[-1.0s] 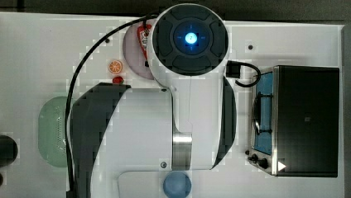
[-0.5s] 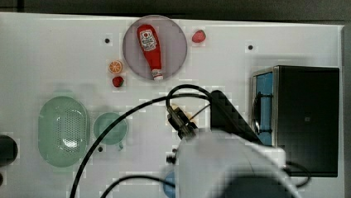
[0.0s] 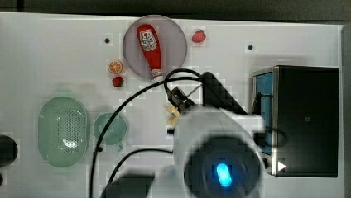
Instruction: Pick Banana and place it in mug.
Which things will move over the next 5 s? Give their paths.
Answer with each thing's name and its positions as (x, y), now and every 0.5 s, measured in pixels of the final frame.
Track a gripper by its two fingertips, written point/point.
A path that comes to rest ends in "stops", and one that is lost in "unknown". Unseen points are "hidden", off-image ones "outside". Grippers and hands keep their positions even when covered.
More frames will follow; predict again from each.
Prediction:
yellow peeled banana: (180, 115) (180, 115) (180, 115) (180, 115) (183, 114) (186, 112) (192, 111) (198, 114) (177, 120) (122, 127) (98, 135)
gripper: (207, 127)/(182, 99) (197, 129)/(173, 117) (197, 126)/(173, 122) (195, 122)/(174, 119) (194, 118)/(180, 116) (189, 119)/(179, 118) (197, 120)/(187, 119) (214, 120)/(197, 116) (180, 129)/(163, 125) (113, 130)/(100, 126) (91, 135)/(80, 132)

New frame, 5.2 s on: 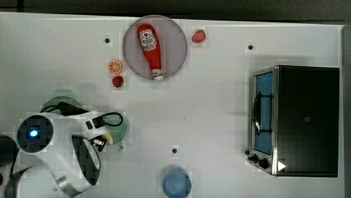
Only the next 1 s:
yellow peeled banana: (100, 138) (107, 135) hidden
gripper: (97, 138)/(86, 133) (107, 134)/(92, 126) (115, 133)/(93, 121)

